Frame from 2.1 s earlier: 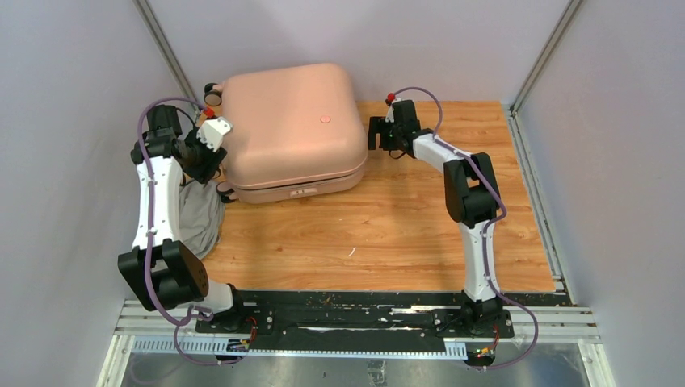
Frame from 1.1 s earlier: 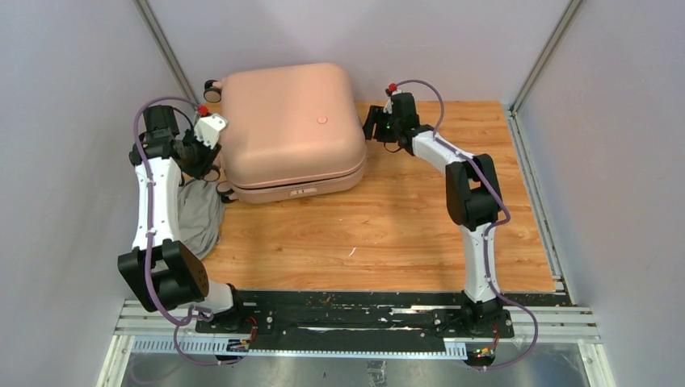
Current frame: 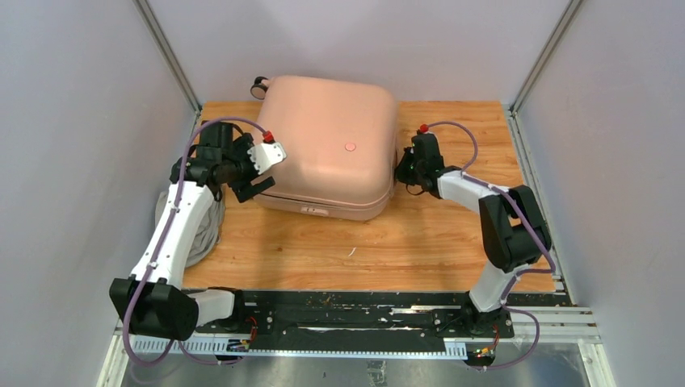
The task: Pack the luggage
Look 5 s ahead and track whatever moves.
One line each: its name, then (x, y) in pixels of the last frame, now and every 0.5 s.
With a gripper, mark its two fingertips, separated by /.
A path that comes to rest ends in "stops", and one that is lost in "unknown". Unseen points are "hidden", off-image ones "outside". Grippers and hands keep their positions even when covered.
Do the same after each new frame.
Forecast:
pink hard-shell suitcase: (325, 146) (339, 156) stops
robot's left gripper: (243, 160)/(257, 189) (242, 168)/(256, 196) (245, 141)/(263, 167) (240, 140)/(264, 167) (278, 180)/(286, 211) (301, 223)/(299, 231) (325, 227)/(325, 227) (335, 228)/(335, 228) (335, 232)/(335, 232) (335, 234)/(335, 234) (301, 191)/(297, 207)
robot's right gripper: (395, 175)/(395, 175) (404, 196)/(404, 196) (395, 198)/(410, 202) (398, 195)/(424, 197) (378, 226)/(394, 220) (373, 228)/(378, 225) (375, 227)/(375, 227) (373, 228)/(373, 228) (371, 232)/(371, 232) (359, 236)/(371, 229) (396, 213)/(412, 217)

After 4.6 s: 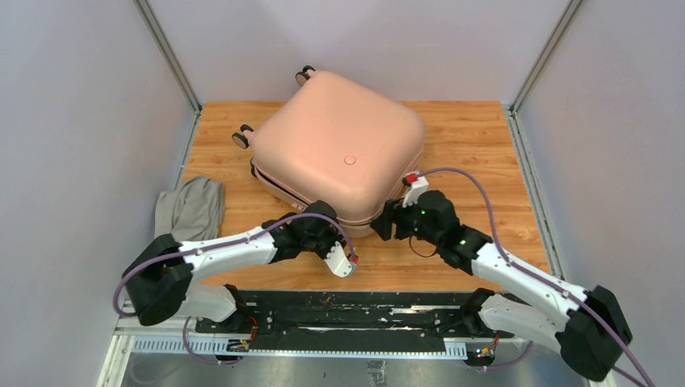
pink hard-shell suitcase: (338, 152) (339, 153) (339, 151) (336, 142) (338, 140) (338, 137) (334, 134) stops
robot's left gripper: (333, 229)/(332, 230) (279, 169)/(277, 189) (246, 127)/(245, 158) (249, 137)/(248, 155) (250, 143)/(250, 157) (251, 146)/(253, 159) (248, 144)/(250, 158) stops
robot's right gripper: (371, 224)/(387, 218) (395, 210)/(410, 215) (400, 199)/(400, 199) (403, 175)/(415, 180) (406, 190)/(422, 193) (398, 189)/(411, 188) (395, 183)/(403, 180) (393, 185)/(394, 184) (394, 185)/(394, 185) (394, 187)/(394, 187) (388, 200)/(388, 200)

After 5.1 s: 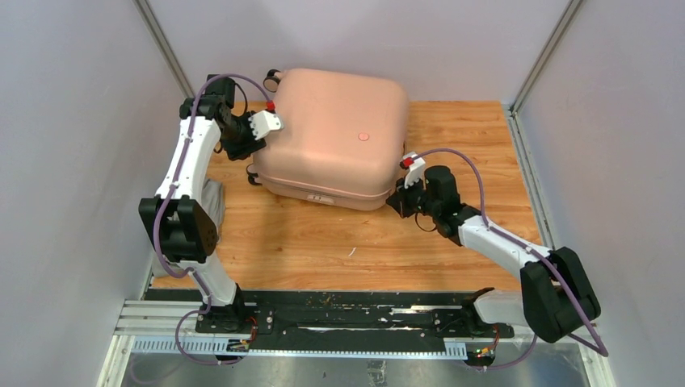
pink hard-shell suitcase: (331, 138) (340, 133) (347, 128) (341, 129) (331, 129) stops
robot's left gripper: (243, 142)/(248, 157) (247, 144)/(253, 158) (263, 148)/(271, 161) (258, 143)/(265, 157) (241, 145)/(249, 158) (242, 146)/(251, 159) (244, 147)/(253, 160) stops
robot's right gripper: (385, 201)/(385, 201) (368, 216)/(368, 216) (399, 197)/(406, 195) (415, 169)/(429, 169) (412, 163)/(419, 162) (402, 161)/(406, 159) (401, 167)/(404, 164) stops

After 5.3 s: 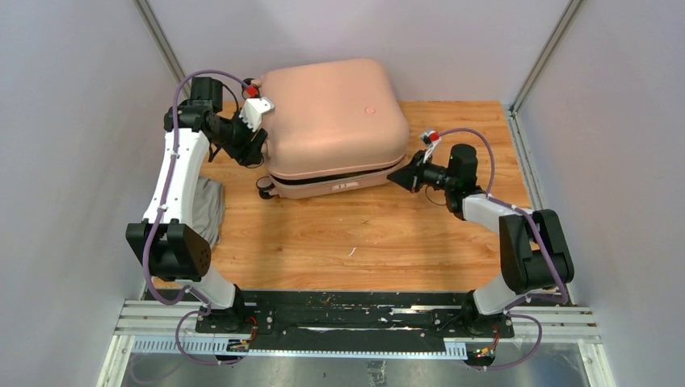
robot's right gripper: (389, 176)/(389, 176) (411, 165)/(423, 162) (413, 154)/(420, 152) (406, 150)/(409, 149) (404, 155)/(405, 153) (403, 159)/(404, 158) (403, 158)/(403, 158) (403, 157)/(403, 157) (402, 159)/(402, 159) (383, 174)/(383, 174) (410, 153)/(420, 150)

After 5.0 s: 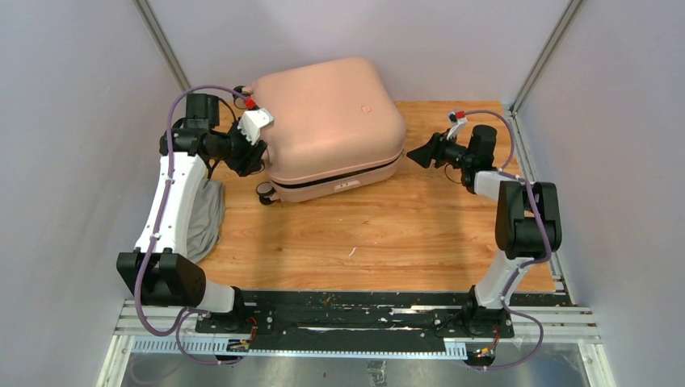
pink hard-shell suitcase: (329, 128) (329, 128) (325, 128) (325, 128) (325, 128) (324, 128) (324, 129) (320, 131) (314, 137) stops
robot's left gripper: (250, 154)/(260, 167) (250, 155)/(260, 167) (249, 155)/(259, 168) (249, 155)/(259, 168) (249, 156)/(259, 168) (248, 156)/(259, 168) (247, 156)/(257, 168) (243, 160)/(253, 173) (229, 168)/(239, 181) (236, 173)/(245, 186) (240, 178)/(249, 190)
robot's right gripper: (408, 154)/(417, 150) (400, 156)/(407, 151) (399, 152)/(400, 151) (398, 155)/(400, 152) (395, 159)/(397, 157) (396, 157)/(396, 157) (397, 158)/(397, 158) (392, 164)/(392, 163) (376, 182)/(376, 182) (383, 189)/(396, 184) (387, 175)/(403, 166)

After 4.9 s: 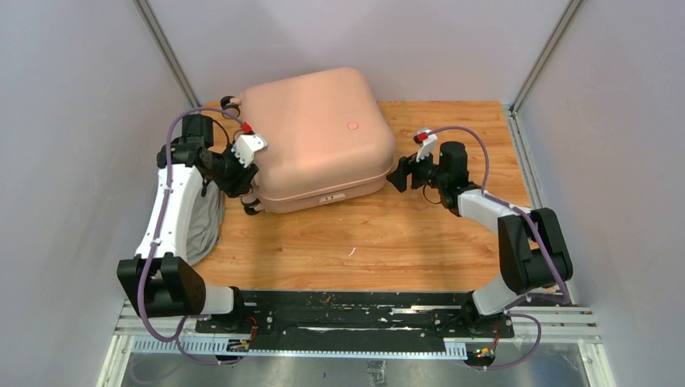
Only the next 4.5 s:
robot's right gripper: (387, 177)/(403, 168) (391, 167)/(395, 164) (391, 168)/(402, 159) (388, 167)/(392, 159) (388, 163)/(389, 161) (388, 164)/(388, 164) (385, 174)/(385, 174) (381, 183)/(381, 183) (381, 194)/(381, 194) (398, 173)/(407, 166)

